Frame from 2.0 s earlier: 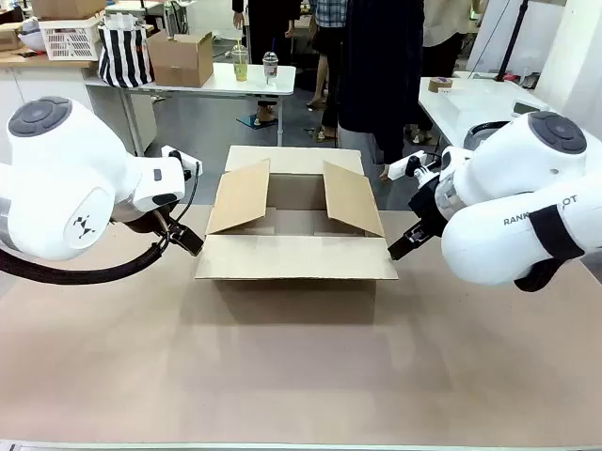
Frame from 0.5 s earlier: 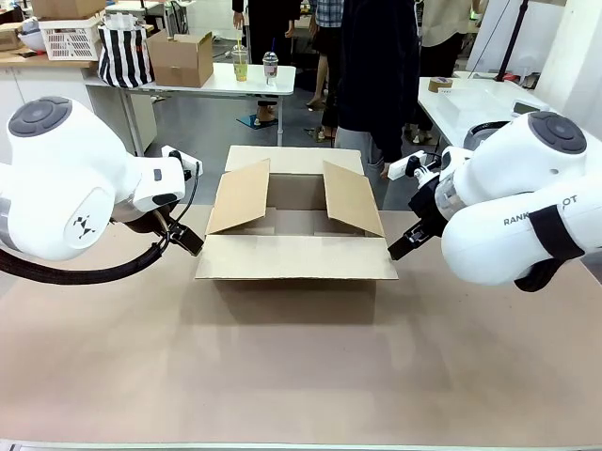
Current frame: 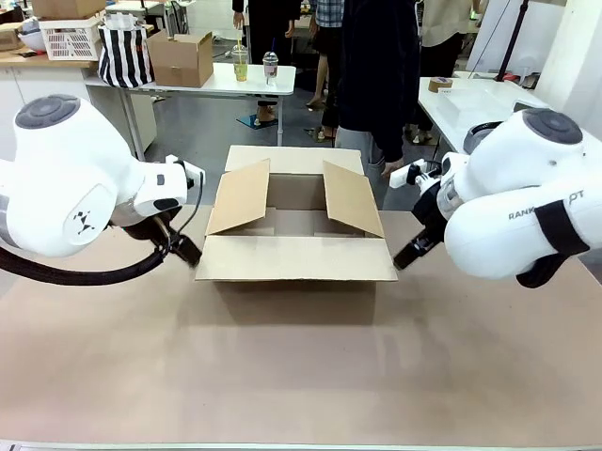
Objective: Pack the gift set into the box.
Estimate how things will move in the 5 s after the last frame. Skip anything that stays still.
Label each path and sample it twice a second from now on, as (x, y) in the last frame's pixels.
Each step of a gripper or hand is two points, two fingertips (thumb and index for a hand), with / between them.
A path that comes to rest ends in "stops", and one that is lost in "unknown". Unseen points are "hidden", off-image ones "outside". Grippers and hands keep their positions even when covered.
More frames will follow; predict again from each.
small white case: (527, 109) hidden hidden (527, 109) (527, 109) (527, 109) (528, 94) (489, 86) (460, 98) stops
hand on the left: (400, 172)/(392, 179) (404, 173)/(397, 179) (404, 173)/(397, 179) (403, 173)/(396, 179) (403, 173)/(396, 179) (379, 170)/(373, 177) outside (399, 170)/(394, 177) (388, 174)/(383, 181) (389, 174)/(385, 180) (408, 165)/(403, 174)
hand on the right: outside outside outside outside outside (525, 86)/(536, 83) (522, 90)/(535, 86) (480, 85)/(496, 81) (452, 98)/(468, 93) (454, 101)/(466, 95) (438, 76)/(448, 72)
robot's left gripper: (194, 265)/(163, 244) (178, 246)/(141, 232) (191, 262)/(158, 248) (167, 171)/(171, 192) (155, 139)/(164, 173) (154, 142)/(162, 174) (212, 134)/(191, 164) (271, 175)/(227, 179) (277, 172)/(233, 176) (256, 175)/(210, 179) (296, 191)/(254, 186)
robot's right gripper: (427, 246)/(398, 266) (470, 220)/(435, 237) (462, 237)/(428, 250) (481, 190)/(467, 154) (493, 181)/(485, 134) stops

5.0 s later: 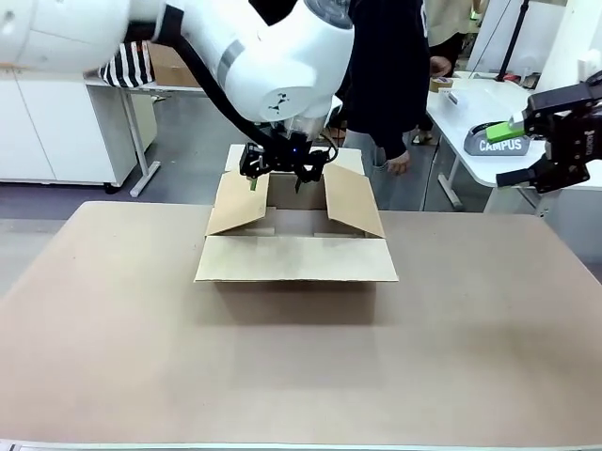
hand on the left: (408, 165)/(403, 174) (470, 136)/(468, 145) (519, 109)/(518, 119) (511, 93)/(508, 104) (502, 85)/(496, 95) (488, 101)/(479, 110) (485, 90)/(478, 102) (522, 94)/(516, 106) (530, 112)/(531, 124) outside outside
robot's left gripper: (296, 191)/(254, 186) (276, 201)/(237, 189) (259, 190)/(220, 174) (233, 164)/(191, 153) (198, 174)/(152, 171) (200, 181)/(154, 187) (202, 179)/(162, 196) (203, 181)/(165, 202) stops
robot's right gripper: (496, 182)/(487, 137) (496, 182)/(487, 137) (496, 183)/(487, 138) (496, 183)/(487, 138) (496, 183)/(487, 138) (496, 183)/(487, 138) (496, 183)/(487, 138) (496, 183)/(487, 138) (498, 186)/(482, 144) (436, 176)/(388, 167) (388, 180)/(341, 183)

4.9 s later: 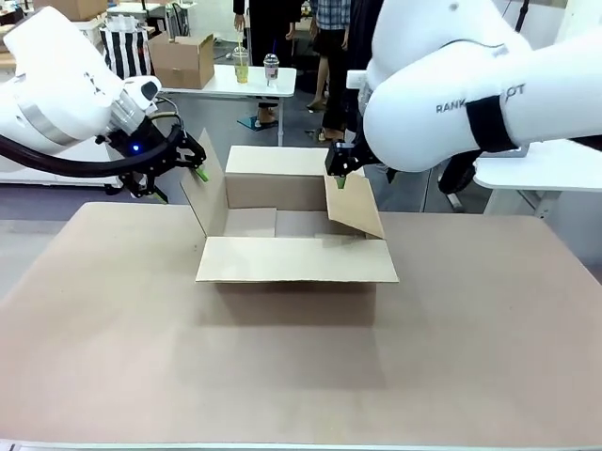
gray CAMPUS pouch: (499, 141) (499, 141) (499, 141) (508, 125) hidden (479, 108) (479, 108) hidden hidden hidden hidden
robot's right gripper: (388, 180)/(341, 182) (394, 177)/(347, 178) (360, 187)/(319, 199) (361, 189)/(324, 206) (387, 165)/(347, 182) (413, 159)/(369, 175) (413, 158)/(370, 174) (455, 178)/(409, 178) (447, 202)/(408, 186) (453, 198)/(411, 186) (453, 198)/(411, 187)

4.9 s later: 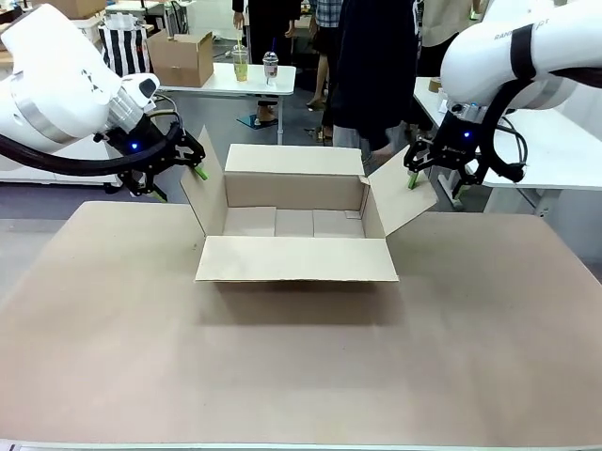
gray CAMPUS pouch: hidden hidden hidden (407, 107) (348, 107) (310, 101) (293, 159) (291, 185) (290, 210) (289, 231) (289, 231)
white perforated plastic basket: hidden hidden hidden (410, 108) (352, 109) (317, 105) (302, 161) (300, 181) (298, 202) (296, 219) (296, 219)
small white case: hidden hidden hidden hidden hidden hidden (322, 148) (318, 170) (315, 192) (312, 210) (312, 210)
hand on the left: (392, 157)/(384, 164) outside outside (374, 98)/(374, 117) (305, 95)/(303, 114) (264, 86)/(260, 103) (237, 133)/(225, 144) (240, 155)/(225, 168) (244, 176)/(225, 191) (246, 193)/(225, 210) outside
hand on the right: outside outside outside (417, 89)/(427, 94) (384, 95)/(394, 101) (364, 95)/(377, 101) (364, 144)/(379, 151) (356, 160)/(373, 171) (347, 176)/(368, 190) (340, 189)/(363, 206) outside

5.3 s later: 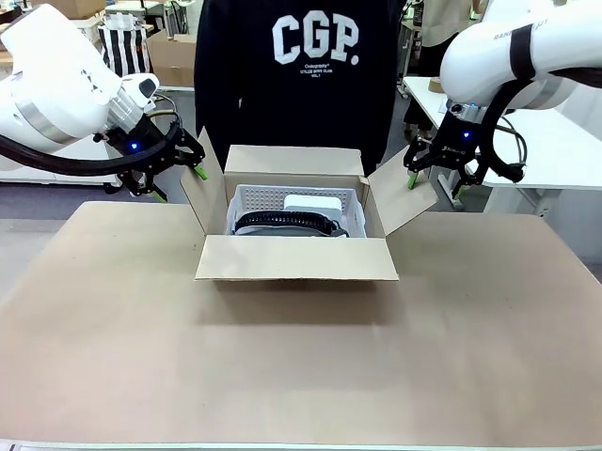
hand on the left: outside outside outside outside outside (221, 180)/(204, 192) (237, 182)/(225, 189) (237, 183)/(225, 189) (227, 189)/(210, 205) (217, 195)/(195, 222) (225, 208)/(216, 230)
hand on the right: outside outside outside (375, 203)/(378, 210) (373, 191)/(381, 196) (371, 179)/(385, 182) (362, 177)/(369, 187) (352, 185)/(358, 191) (328, 180)/(339, 193) (305, 176)/(320, 195) (307, 176)/(321, 193)
robot's left gripper: (205, 178)/(167, 198) (205, 178)/(167, 198) (205, 177)/(168, 198) (178, 74)/(168, 123) (93, 56)/(115, 118) (109, 43)/(128, 107) stops
robot's right gripper: (453, 198)/(411, 187) (453, 198)/(411, 187) (452, 198)/(411, 186) (457, 132)/(435, 89) (496, 129)/(497, 70) (490, 121)/(488, 63) stops

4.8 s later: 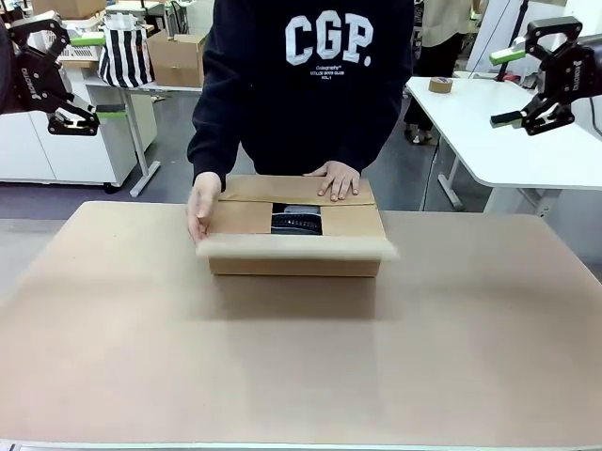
brown cardboard box: (296, 226) (296, 226) (296, 226) (295, 227) (292, 231) (282, 249) (281, 260) (280, 267) stops
hand on the left: (206, 223)/(199, 242) (253, 187)/(242, 211) (291, 198)/(292, 214) (279, 207)/(262, 232) (271, 207)/(242, 236) (274, 178)/(256, 195) (276, 184)/(264, 202) (277, 188)/(269, 206) stops
hand on the right: (305, 176)/(320, 195) (310, 177)/(323, 192) (308, 190)/(322, 210) (304, 191)/(318, 204) (301, 188)/(315, 198) (299, 178)/(320, 196) (298, 192)/(319, 206) (298, 200)/(319, 211) stops
robot's left gripper: (106, 43)/(126, 107) (106, 43)/(126, 107) (106, 43)/(126, 107) (106, 43)/(126, 107) (106, 43)/(126, 107) (106, 43)/(126, 107) (106, 43)/(126, 107) (106, 43)/(126, 107) (119, 36)/(141, 99) (120, 36)/(142, 98) (197, 91)/(197, 108)
robot's right gripper: (491, 122)/(490, 64) (491, 122)/(490, 64) (491, 122)/(490, 64) (491, 122)/(490, 64) (491, 122)/(490, 64) (491, 122)/(490, 64) (491, 122)/(490, 64) (491, 122)/(490, 64) (464, 114)/(464, 60) (466, 114)/(467, 61) (416, 112)/(437, 77)

